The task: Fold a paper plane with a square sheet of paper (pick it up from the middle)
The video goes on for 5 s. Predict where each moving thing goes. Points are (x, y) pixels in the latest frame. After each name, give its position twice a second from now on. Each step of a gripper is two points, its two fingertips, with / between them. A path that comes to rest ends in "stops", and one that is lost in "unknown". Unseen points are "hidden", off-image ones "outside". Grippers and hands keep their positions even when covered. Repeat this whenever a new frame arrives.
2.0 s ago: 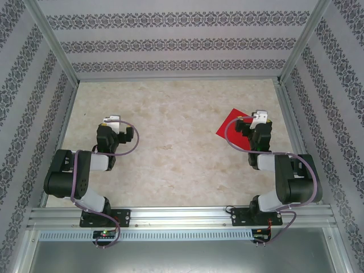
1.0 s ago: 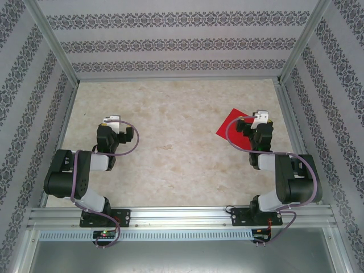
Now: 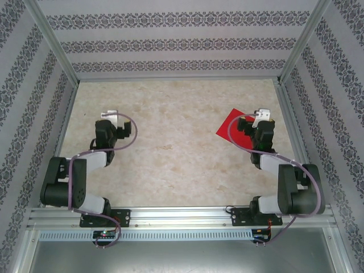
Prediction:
red square paper sheet: (241, 131) (241, 131) (241, 131) (226, 135) (207, 140) (196, 143) stops
robot's left gripper: (106, 122)/(126, 122) (99, 110)/(119, 105) (107, 117)/(126, 111) (110, 117)/(129, 112) (110, 121)/(129, 114) (108, 123)/(127, 116) (108, 123)/(127, 116) (109, 123)/(128, 117) (109, 124)/(128, 117) (109, 124)/(128, 117) (114, 126)/(132, 118)
robot's right gripper: (243, 117)/(263, 119) (241, 104)/(258, 113) (231, 112)/(244, 123) (214, 113)/(228, 123) (180, 132)/(197, 138) (185, 131)/(204, 133) (186, 140)/(204, 135) (186, 144)/(203, 139) (188, 143)/(204, 139) (188, 143)/(206, 139) (191, 150)/(209, 145)

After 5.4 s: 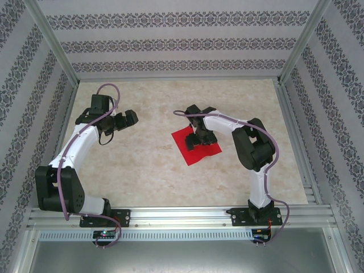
red square paper sheet: (196, 143) (183, 137) (174, 133) (174, 134) (175, 132) (181, 137) (185, 141) (188, 143) stops
robot's left gripper: (118, 128)/(135, 120) (127, 135)/(140, 126) (150, 140)/(158, 132) (164, 139)/(168, 134) (167, 132)/(168, 130) (172, 133)/(173, 132) (178, 138)/(178, 138) (181, 141)/(181, 141) (179, 144)/(181, 143) (171, 141)/(177, 137) (169, 141)/(175, 138)
robot's right gripper: (192, 149)/(208, 145) (187, 145)/(193, 145) (173, 138)/(177, 140) (175, 137)/(178, 140) (175, 135)/(178, 139) (179, 140)/(186, 147) (187, 139)/(198, 145) (187, 141)/(198, 145) (190, 145)/(197, 147) stops

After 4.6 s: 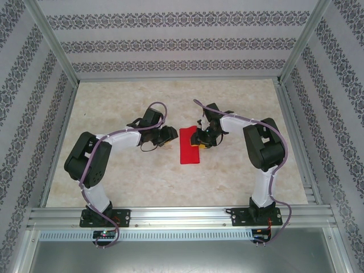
robot's left gripper: (170, 141)/(176, 137) (169, 141)/(175, 137) (170, 142)/(175, 139) (177, 141)/(179, 139) (184, 142)/(186, 141) (183, 145)/(184, 144) stops
robot's right gripper: (192, 146)/(198, 147) (192, 146)/(198, 148) (192, 147)/(198, 149) (193, 147)/(198, 149) (193, 147)/(198, 149) (193, 147)/(198, 149) (194, 138)/(201, 141) (191, 136)/(191, 136) (192, 141)/(192, 141) (196, 142)/(196, 142) (194, 135)/(194, 135)

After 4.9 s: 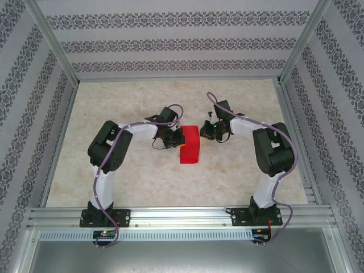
robot's right gripper: (200, 136)/(200, 136) (193, 136)/(193, 136) (202, 130)/(202, 130) (191, 130)/(191, 130) (205, 124)/(205, 124) (194, 139)/(194, 139) (191, 148)/(191, 148) (195, 154)/(195, 154) (188, 151)/(188, 151) (195, 158)/(195, 158) (196, 154)/(196, 154)

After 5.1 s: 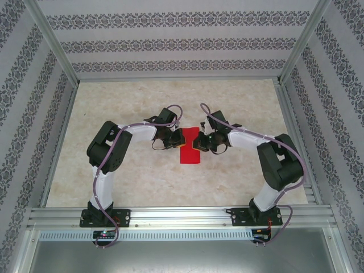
robot's left gripper: (182, 147)/(183, 147) (182, 147)/(183, 147) (183, 145)/(183, 145) (181, 141)/(182, 142) (173, 144)/(174, 144) (179, 148)/(180, 147) (193, 156)/(193, 156) stops
robot's right gripper: (193, 148)/(193, 148) (192, 156)/(192, 156) (198, 158)/(198, 158) (196, 132)/(196, 132) (195, 135)/(195, 135) (207, 145)/(207, 145) (201, 145)/(201, 145) (198, 149)/(198, 149) (197, 153)/(197, 153) stops

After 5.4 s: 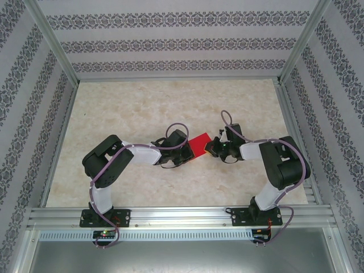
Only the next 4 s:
robot's left gripper: (192, 158)/(192, 157) (190, 158)/(191, 157) (186, 155)/(186, 155) (187, 154)/(187, 154) (193, 153)/(193, 153) (193, 154)/(193, 154) (194, 151)/(194, 150) (189, 151)/(189, 151) (178, 155)/(179, 154)
robot's right gripper: (205, 150)/(205, 150) (220, 142)/(220, 142) (202, 144)/(202, 144) (202, 149)/(202, 149) stops

